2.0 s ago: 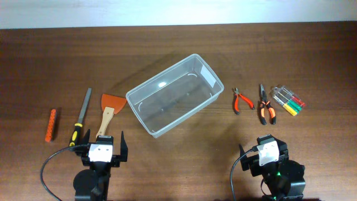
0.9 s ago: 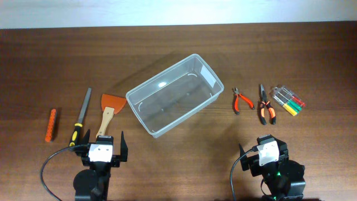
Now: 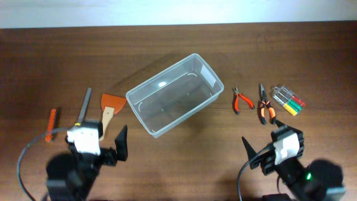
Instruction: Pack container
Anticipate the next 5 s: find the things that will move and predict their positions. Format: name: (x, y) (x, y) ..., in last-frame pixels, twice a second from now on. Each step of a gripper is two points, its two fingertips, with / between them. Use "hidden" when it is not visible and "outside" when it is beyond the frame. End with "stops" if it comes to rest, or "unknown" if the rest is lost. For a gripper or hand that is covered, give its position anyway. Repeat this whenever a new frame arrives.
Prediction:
clear plastic container: (175, 95) (175, 95) (175, 95) (175, 95) (176, 94) (179, 90) (181, 90) stops
robot's left gripper: (93, 122)/(126, 126) (107, 106)/(135, 107) (153, 133)/(153, 133) (168, 138)/(168, 138) (167, 138)/(167, 138) (155, 127)/(155, 127) (143, 111)/(148, 114) (101, 106)/(119, 110) (97, 110)/(113, 113) (104, 117)/(116, 120) (105, 115)/(116, 118)
robot's right gripper: (244, 136)/(274, 121) (235, 101)/(262, 89) (211, 91)/(215, 90) (205, 90)/(206, 90) (207, 90)/(207, 90) (211, 103)/(211, 103) (215, 87)/(215, 87) (241, 72)/(272, 69) (261, 74)/(293, 76) (261, 75)/(293, 77) (267, 82)/(300, 84)

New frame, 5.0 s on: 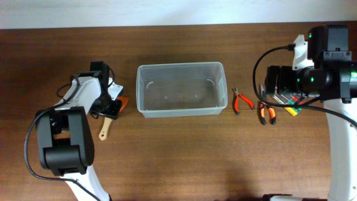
orange scraper with wooden handle: (112, 114) (111, 113) (110, 112) (123, 71) (160, 69) (170, 83) (170, 87) stops
robot's left gripper: (105, 115)/(116, 118) (108, 116)/(114, 117) (105, 112)/(112, 114) (103, 56)/(111, 59) (173, 69)/(175, 76) (169, 79)/(170, 85) (160, 63)/(170, 87) (80, 76)/(110, 85) (56, 123)/(80, 119) (68, 128)/(87, 127) (72, 133)/(86, 132)

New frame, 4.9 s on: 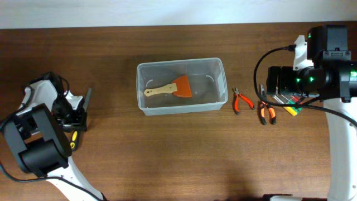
metal file with yellow-black handle: (80, 119) (80, 119) (80, 119) (80, 119) (80, 119) (80, 119) (80, 119) (80, 119) (80, 118) (99, 86) hidden
robot's left gripper: (71, 132)/(86, 132) (76, 132)/(88, 131) (78, 126)/(89, 126) (78, 128)/(89, 127) (75, 132)/(89, 130) (73, 133)/(88, 132) (75, 133)/(85, 133) (77, 133)/(82, 133) (77, 131)/(82, 132) (95, 87)/(98, 88) (132, 63)/(135, 66)

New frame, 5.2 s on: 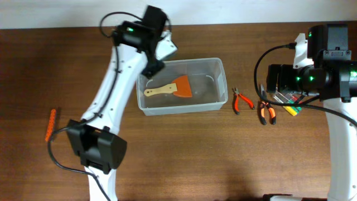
metal file with yellow-black handle: hidden hidden (161, 80) (161, 80) (161, 80) (161, 80) (161, 82) (167, 81) (176, 79) stops
robot's left gripper: (147, 65)/(150, 68) (158, 60)/(160, 63) (166, 58)/(166, 58) (145, 39)/(162, 59) (156, 63)/(170, 70) (156, 71)/(170, 76) (162, 79)/(165, 80) (175, 75)/(180, 82) (176, 74)/(178, 80) (92, 46)/(117, 59) (38, 112)/(62, 107)

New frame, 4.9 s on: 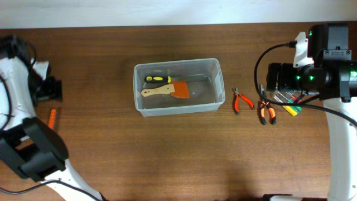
orange socket rail: (52, 125) (52, 125) (52, 125) (52, 116) hidden hidden hidden (194, 79) stops
robot's left gripper: (39, 104)/(63, 100) (42, 127)/(63, 123) (52, 129)/(58, 129) (53, 117)/(55, 117) (124, 45)/(126, 48) (192, 74)/(193, 77) (189, 65)/(192, 89) (144, 18)/(168, 40) (16, 56)/(51, 46) outside outside
robot's right gripper: (268, 78)/(302, 79) (268, 77)/(302, 79) (268, 76)/(302, 78) (268, 76)/(302, 78) (268, 76)/(302, 77) (268, 76)/(302, 77) (268, 76)/(302, 77) (268, 72)/(302, 73) (260, 86)/(280, 85) (248, 101)/(262, 98) (241, 96)/(254, 90)

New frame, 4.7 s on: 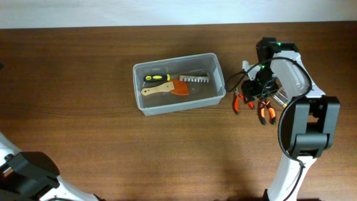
small red-handled cutting pliers: (243, 101) (243, 101) (243, 101) (244, 100) (244, 84) (217, 64) (174, 79) (164, 97) (161, 102) stops
robot's right gripper: (245, 101)/(257, 97) (241, 98)/(252, 93) (241, 104)/(250, 99) (247, 101)/(250, 100) (255, 94)/(255, 94) (219, 59)/(219, 58) (172, 75)/(172, 74) (168, 91)/(167, 90) (178, 86)/(180, 70) (273, 50)/(304, 44) (265, 97)/(284, 99)

